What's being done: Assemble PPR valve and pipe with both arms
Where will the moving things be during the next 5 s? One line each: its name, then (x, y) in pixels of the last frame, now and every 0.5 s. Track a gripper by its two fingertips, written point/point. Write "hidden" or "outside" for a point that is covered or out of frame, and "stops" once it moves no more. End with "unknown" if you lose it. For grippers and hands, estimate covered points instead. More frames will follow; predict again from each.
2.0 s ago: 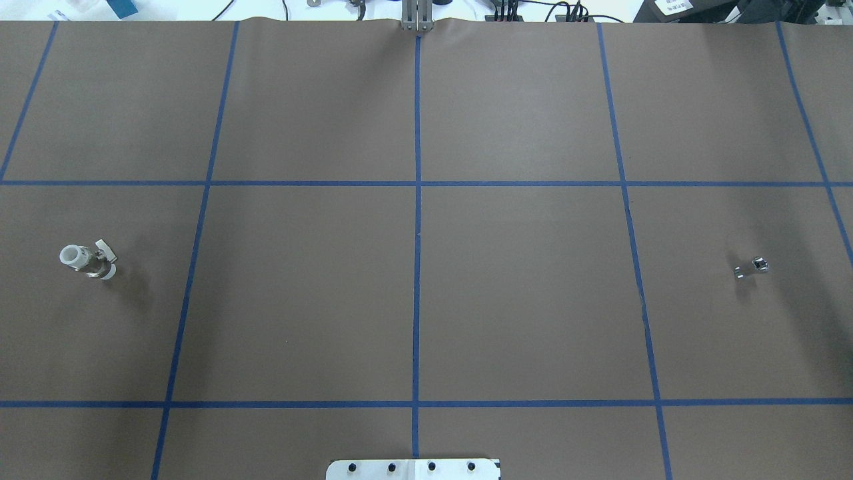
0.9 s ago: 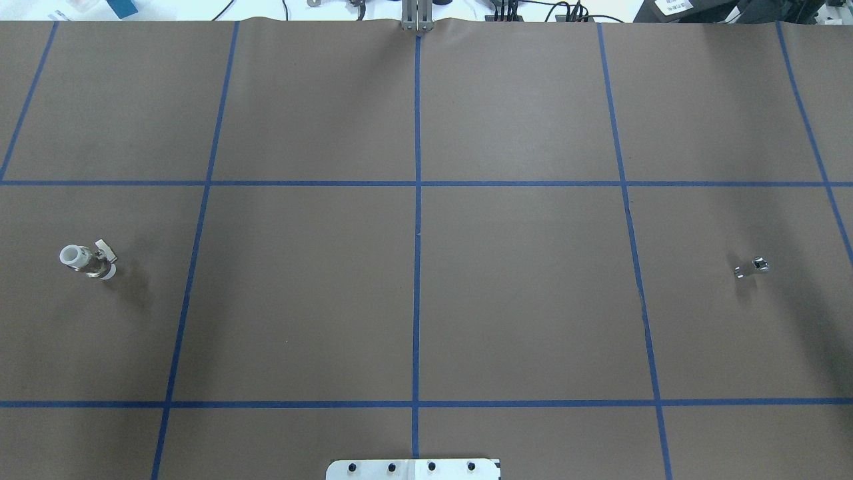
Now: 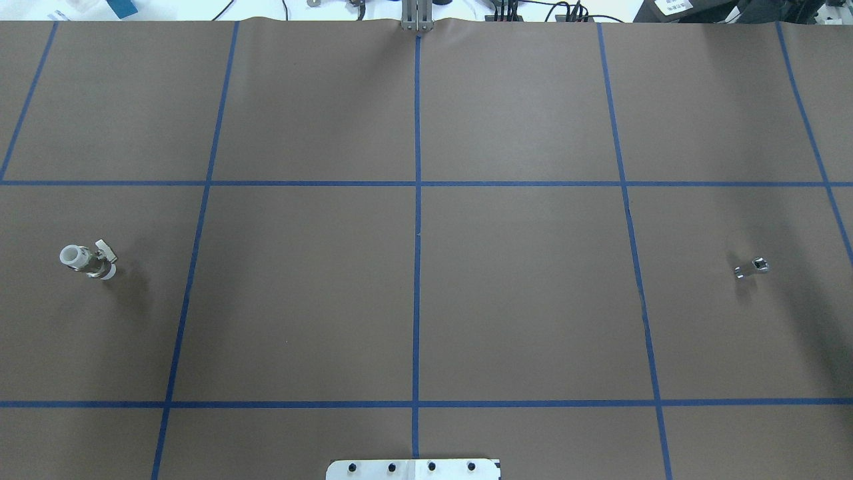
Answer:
white PPR valve: (89, 261) (89, 261) (89, 261) (89, 261) (106, 251) (125, 239) (175, 216) (320, 217) (401, 215) (419, 223) (419, 223)
robot's left gripper: outside outside/(40, 201) (56, 232)/(103, 244) (65, 250)/(111, 262) (76, 258)/(103, 265) (85, 253)/(108, 259) (159, 214)/(183, 217) (321, 213)/(345, 211) (392, 212)/(416, 207) (406, 220)/(429, 216) (401, 224)/(444, 218)

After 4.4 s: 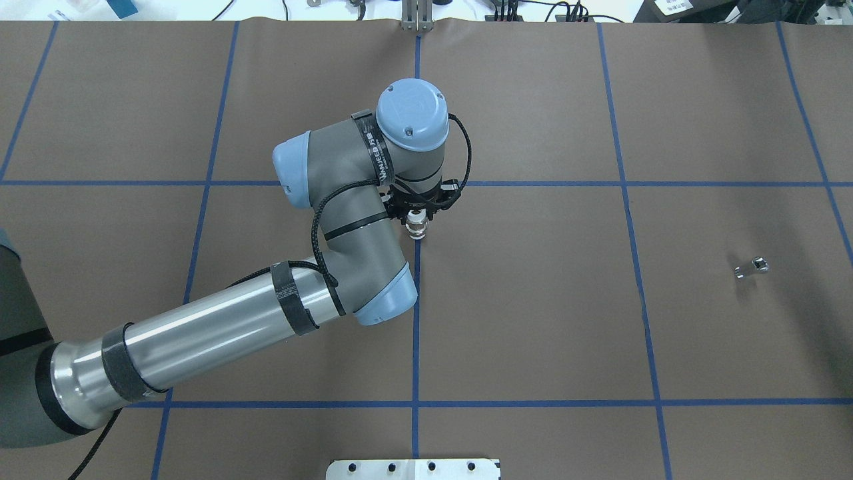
robot's left gripper: (405, 219)/(428, 215) (404, 224)/(438, 219) (391, 205)/(441, 199) (289, 174)/(346, 177) (56, 128)/(113, 151) outside outside outside outside stops
robot's right gripper: outside outside outside outside outside (819, 202)/outside (780, 257)/(830, 250) (758, 273)/(805, 266) (736, 263)/(774, 256) (741, 263)/(766, 258) (740, 267)/(765, 262)

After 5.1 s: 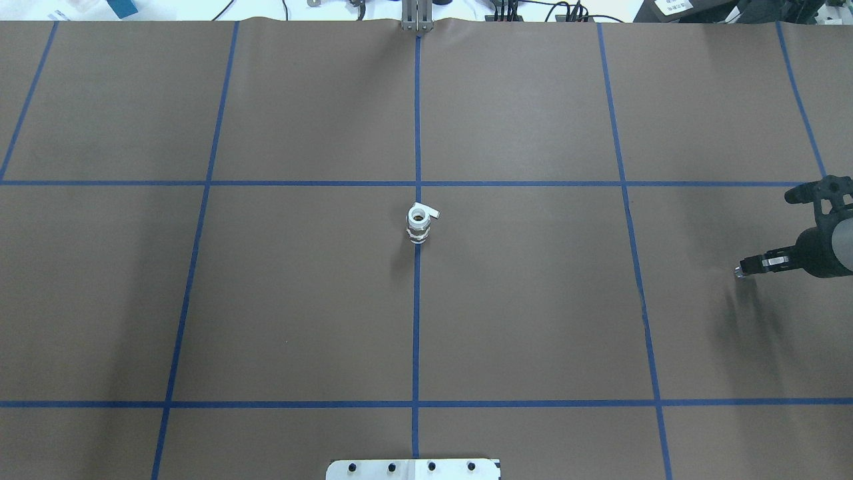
small chrome pipe fitting: (752, 268) (739, 257) (727, 246) (683, 217) (590, 197) (497, 194) (442, 202) (427, 205) stops
robot's right gripper: (740, 267)/(764, 263) (744, 266)/(757, 264) (729, 250)/(742, 247) (680, 209)/(694, 208) (582, 187)/(598, 187) (483, 187)/(500, 189) (429, 197)/(445, 200) (407, 200)/(423, 203) stops

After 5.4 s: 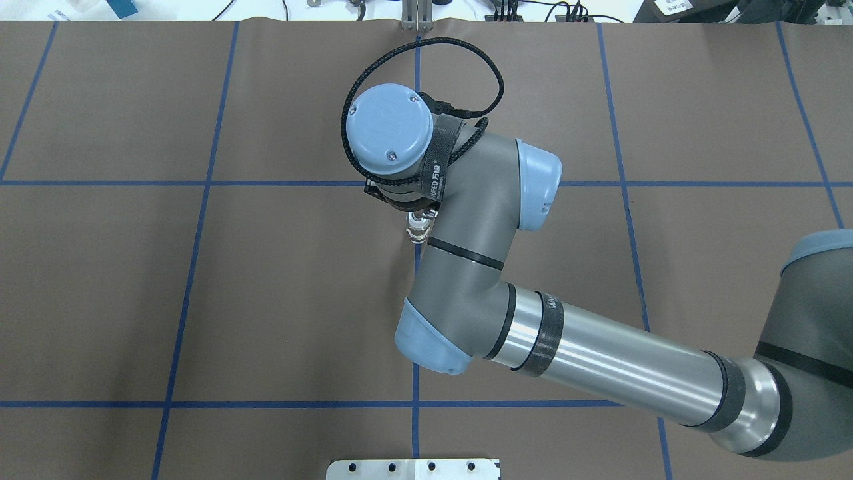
robot's right gripper: (409, 205)/(425, 208) (412, 208)/(427, 210) (412, 208)/(428, 210) (403, 204)/(437, 209) (396, 184)/(450, 192) (455, 104)/(513, 110) (613, 50)/(669, 44) (749, 89)/(801, 74) (844, 163)/outside outside outside

